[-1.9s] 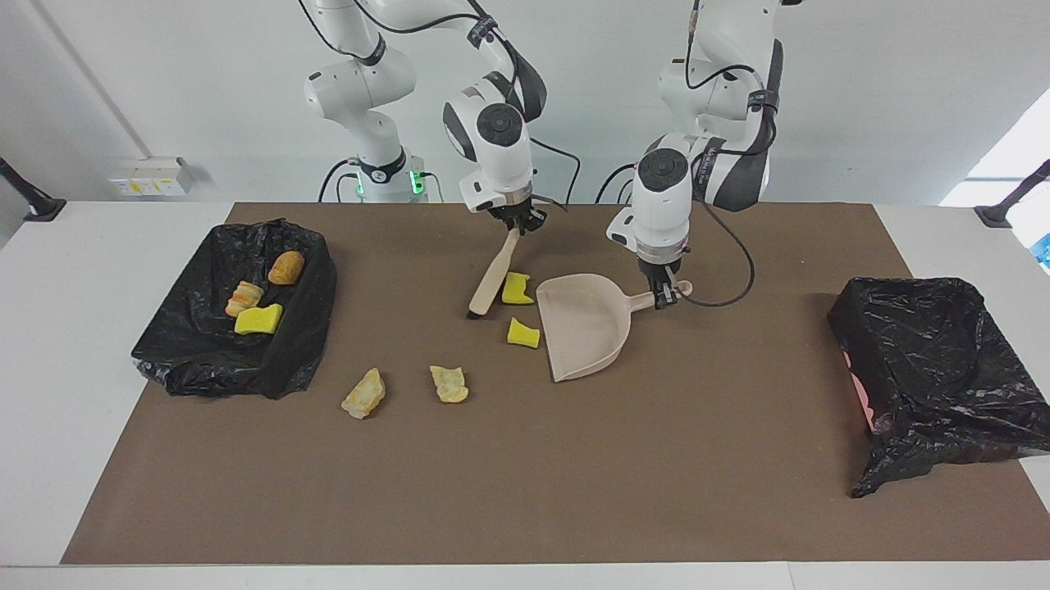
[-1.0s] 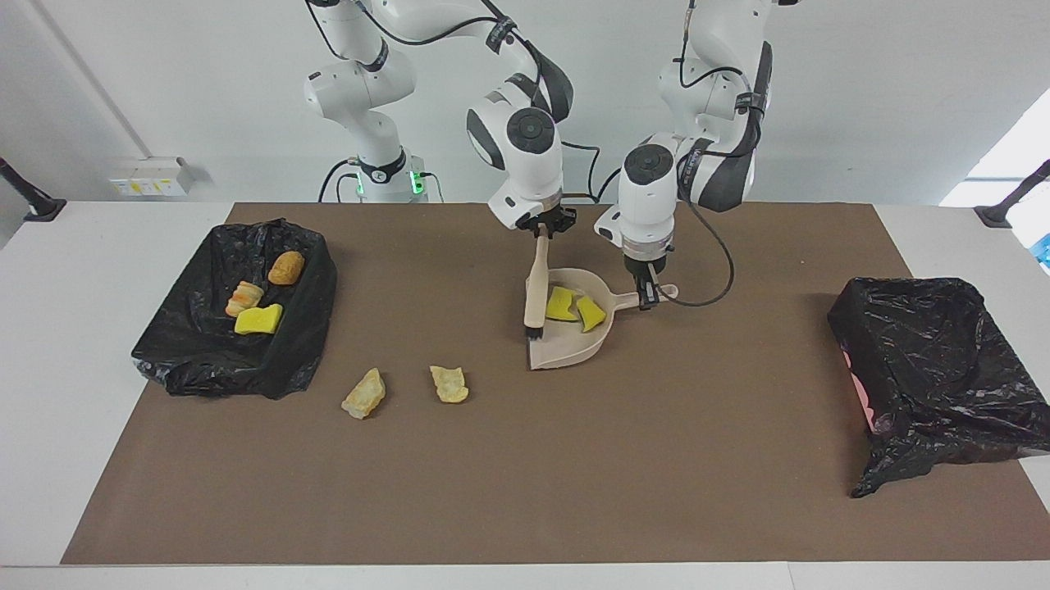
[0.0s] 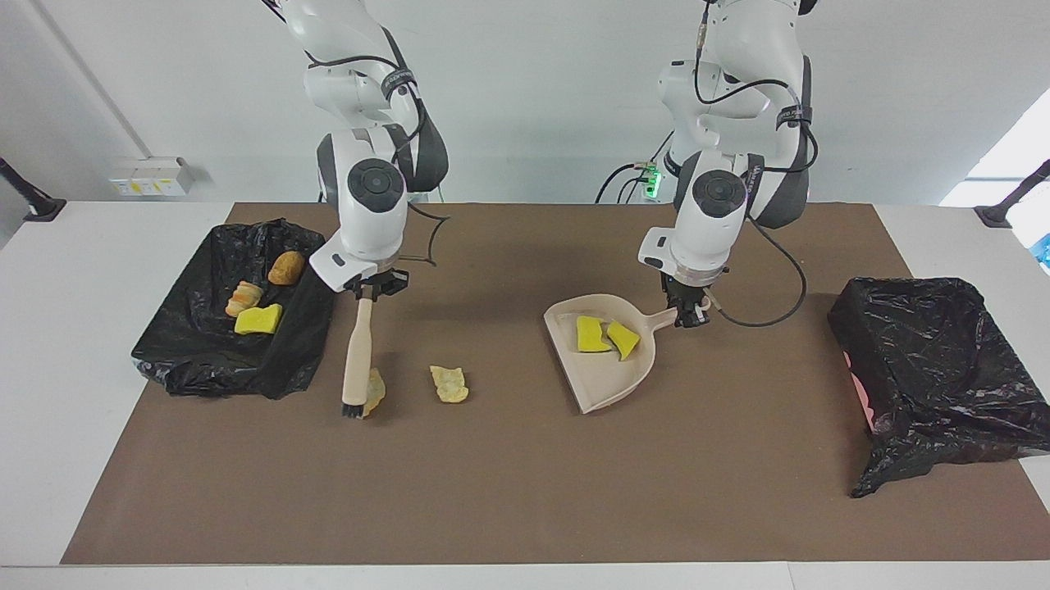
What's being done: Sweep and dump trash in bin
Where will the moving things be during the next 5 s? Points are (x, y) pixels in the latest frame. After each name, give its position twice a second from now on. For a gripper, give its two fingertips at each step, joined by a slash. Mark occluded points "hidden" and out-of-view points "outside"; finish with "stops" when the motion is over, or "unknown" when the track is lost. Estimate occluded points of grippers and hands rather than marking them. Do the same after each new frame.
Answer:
beige hand brush: (358, 352) (354, 360) (364, 383) (442, 368) (515, 341) (539, 312) (533, 297) (554, 260) (574, 231) stops
beige dustpan: (605, 347) (602, 348) (588, 341) (587, 341) (587, 341) (585, 341) (592, 343) (638, 356) (739, 354) (838, 330) (868, 320)
yellow sponge piece: (591, 334) (589, 335) (575, 328) (574, 328) (574, 328) (581, 316) (587, 319) (634, 330) (731, 326) (828, 305) (858, 297)
yellow sponge piece: (622, 339) (620, 340) (605, 332) (604, 331) (604, 331) (602, 330) (609, 334) (658, 346) (759, 344) (858, 324) (888, 316)
bread piece: (364, 393) (369, 393) (383, 386) (459, 363) (533, 344) (556, 323) (561, 325) (603, 334) (698, 326) (795, 302) (823, 292)
bread piece: (448, 383) (448, 383) (448, 383) (477, 385) (553, 370) (581, 353) (587, 355) (635, 370) (738, 370) (836, 346) (864, 336)
robot's left gripper: (671, 313)/(678, 325) (652, 303)/(660, 315) (650, 301)/(657, 313) (650, 301)/(657, 312) (648, 303)/(655, 314) (649, 312)/(655, 324) (684, 320)/(690, 333) (749, 329)/(756, 343) (847, 324)/(856, 339) (923, 310)/(932, 325) (1005, 291)/(1016, 305)
robot's right gripper: (358, 298)/(372, 299) (333, 326)/(347, 326) (375, 326)/(388, 326) (460, 305)/(473, 303) (515, 281)/(527, 277) (509, 264)/(522, 260) (524, 231)/(536, 229) (561, 195)/(573, 195) stops

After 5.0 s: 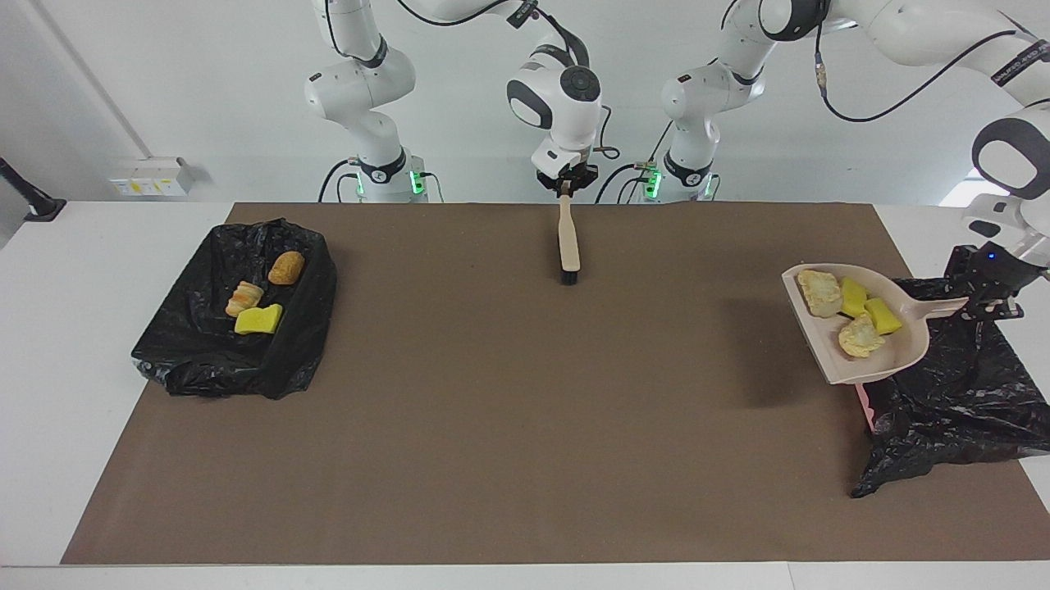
beige dustpan: (863, 320) (935, 322) (990, 327) (1015, 328) (1034, 310) (1018, 313) (896, 336) (803, 359) (712, 381) (635, 395) (592, 385)
yellow sponge piece: (853, 297) (927, 297) (983, 299) (984, 310) (940, 328) (940, 328) hidden hidden hidden (940, 328) (940, 328)
yellow sponge piece: (883, 316) (960, 313) (1018, 313) (1018, 326) (975, 352) stops
bread piece: (819, 292) (885, 295) (935, 301) (934, 313) (894, 321) (894, 321) hidden hidden hidden (894, 321) (894, 321)
bread piece: (860, 336) (929, 337) (971, 343) (950, 357) (904, 365) (904, 365) hidden hidden hidden (904, 365) (904, 365)
robot's left gripper: (998, 293)/(1009, 306) outside outside outside outside outside (969, 273)/(985, 285) (851, 298)/(866, 310) (738, 321)/(753, 328) (638, 315)/(653, 319) (580, 304)/(594, 307)
robot's right gripper: (560, 196)/(571, 196) (561, 206)/(583, 206) (534, 244)/(568, 247) (443, 273)/(487, 282) (356, 242)/(408, 250) (311, 207)/(364, 219) (288, 206)/(339, 219) (274, 197)/(325, 213) stops

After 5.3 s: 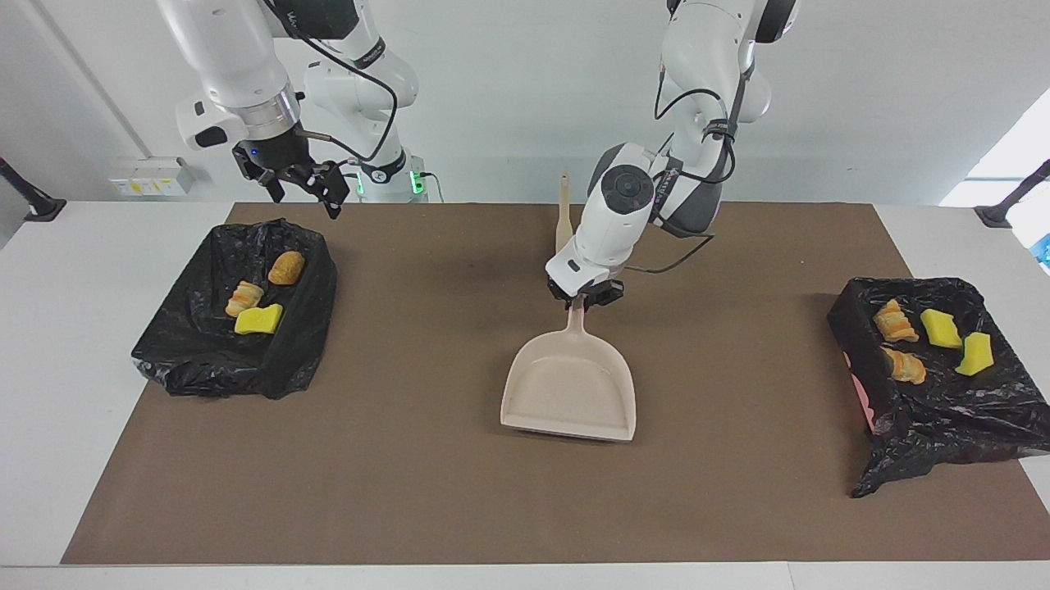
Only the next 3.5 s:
robot's left gripper: (568, 307)/(583, 309) (561, 314)/(577, 314) (583, 318)/(627, 314) (675, 334)/(718, 326) (758, 318)/(805, 315) (792, 264)/(846, 265) (796, 229)/(852, 232) (796, 225)/(853, 228)

